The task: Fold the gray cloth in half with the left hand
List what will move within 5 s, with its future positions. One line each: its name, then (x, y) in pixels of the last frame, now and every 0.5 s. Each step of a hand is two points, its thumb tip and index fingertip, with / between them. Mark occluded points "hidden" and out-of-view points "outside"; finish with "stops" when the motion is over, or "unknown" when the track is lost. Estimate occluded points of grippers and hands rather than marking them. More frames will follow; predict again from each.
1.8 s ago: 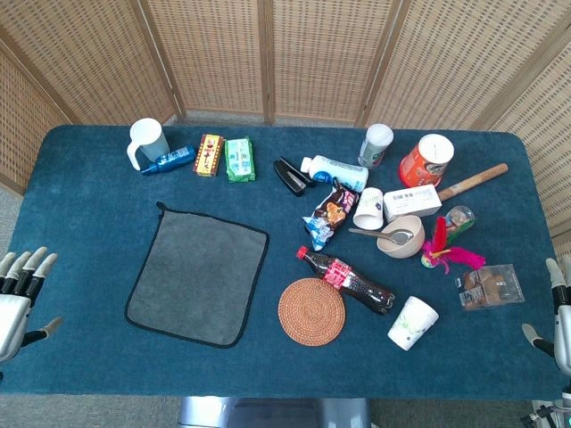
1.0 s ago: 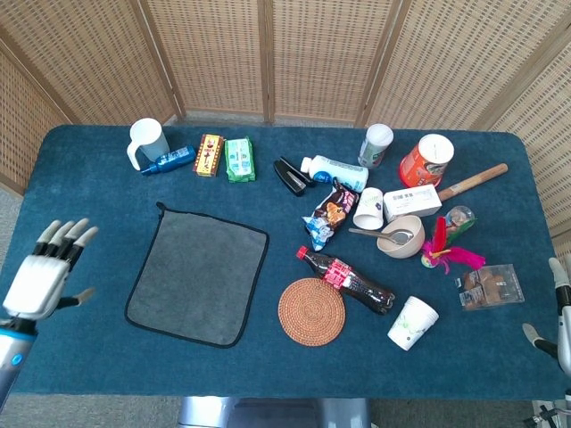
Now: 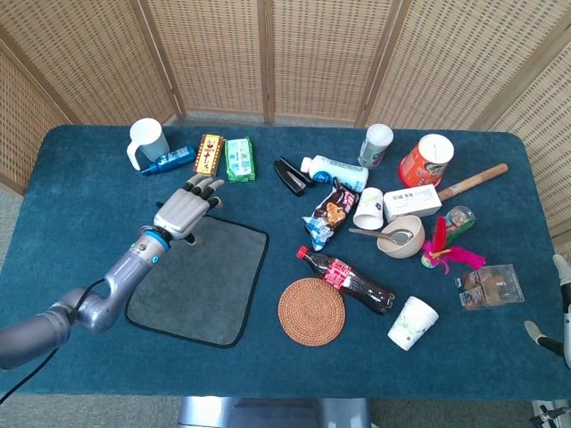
left robot hand: (199, 241)/(219, 204) (208, 236)/(227, 206) (212, 235)/(230, 207) (213, 236)/(231, 208) (212, 237)/(229, 211) (212, 239)/(224, 219) (211, 241)/(219, 228) (211, 239)/(216, 231) (211, 239)/(216, 232) (210, 241)/(214, 234) (207, 247)/(211, 240)

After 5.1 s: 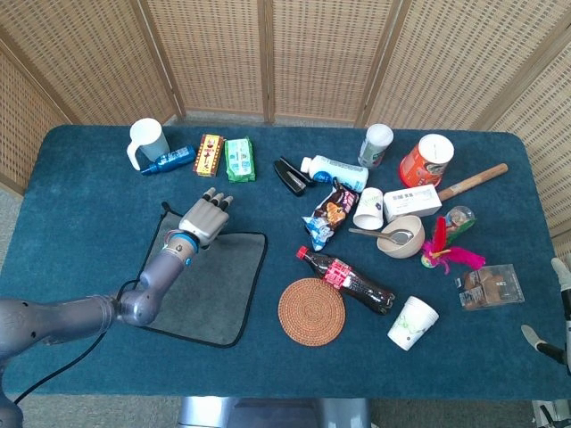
gray and blue cloth: (196, 280) (196, 283) (195, 285) (194, 287) (193, 289) (192, 291) (190, 294) (189, 297) (188, 299) stops
left robot hand: (206, 248)/(211, 242) (200, 259)/(205, 252) (194, 274)/(201, 266) (189, 285)/(197, 275) (185, 291)/(196, 282) (182, 297)/(195, 288) (179, 304)/(193, 294) (177, 313)/(191, 302) (174, 321)/(191, 308) (171, 328)/(190, 314) (169, 333)/(189, 317)

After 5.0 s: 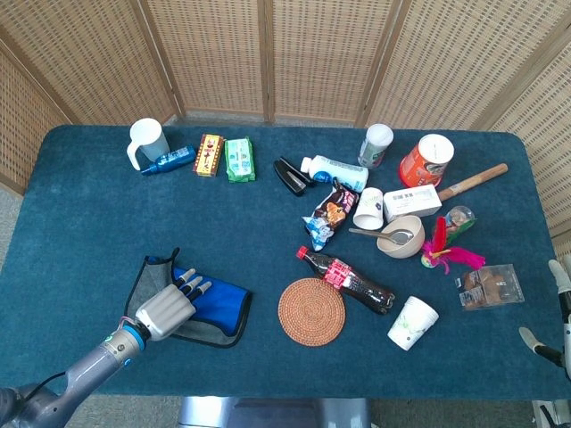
left robot hand: (169, 333)/(189, 317) (168, 333)/(198, 311) (167, 332)/(200, 306) (164, 288)/(193, 257) (169, 271)/(193, 242) (168, 274)/(188, 252) (163, 277)/(175, 266) (160, 281)/(170, 270) (153, 284)/(167, 270) (151, 271)/(164, 252) (154, 267)/(173, 241)

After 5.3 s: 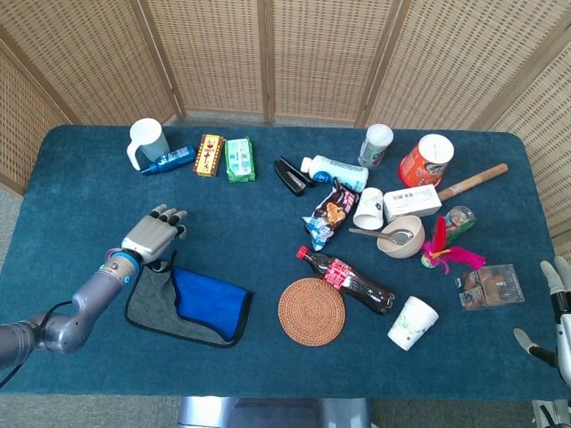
left robot hand: (159, 267)/(182, 237) (170, 275)/(183, 258) (152, 279)/(171, 256) (129, 285)/(155, 250) (128, 276)/(154, 241) (148, 263)/(173, 229) (163, 264)/(185, 234) (152, 286)/(180, 255) (138, 307)/(166, 281) (129, 315)/(145, 298) (140, 314)/(152, 299)

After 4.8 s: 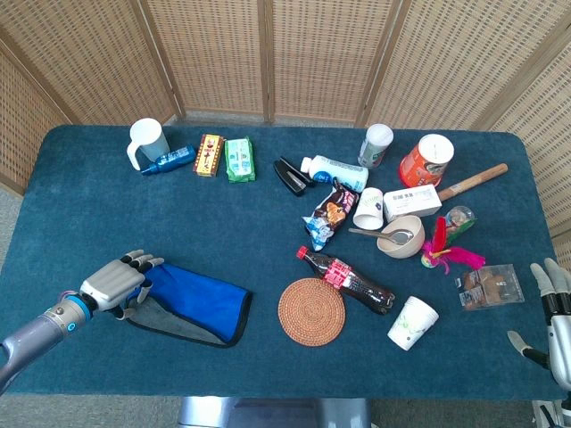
left robot hand: (130, 315)/(140, 301) (154, 313)/(169, 296) (180, 319)/(198, 301) (196, 333)/(214, 319) (197, 346)/(214, 333) (195, 352)/(210, 340) (186, 346)/(200, 333) (170, 328)/(186, 312) (152, 319)/(170, 303) (144, 325)/(158, 309) (133, 333)/(145, 318)

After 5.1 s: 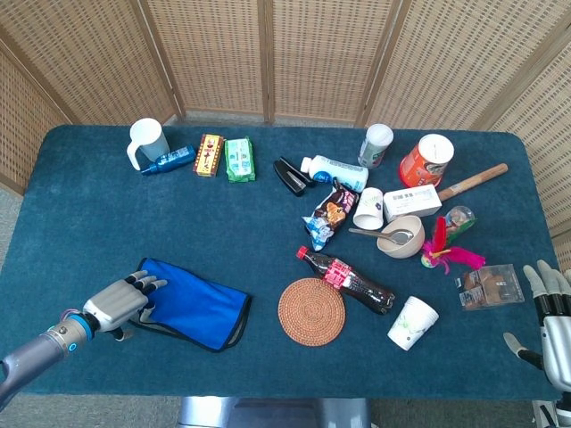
left robot hand: (131, 334)/(143, 320) (135, 331)/(151, 312) (128, 324)/(143, 303) (114, 322)/(128, 302) (108, 330)/(123, 311) (107, 332)/(124, 310) (114, 326)/(139, 292) (126, 318)/(159, 272) (128, 316)/(161, 272) (124, 320)/(157, 277) (125, 321)/(158, 277)

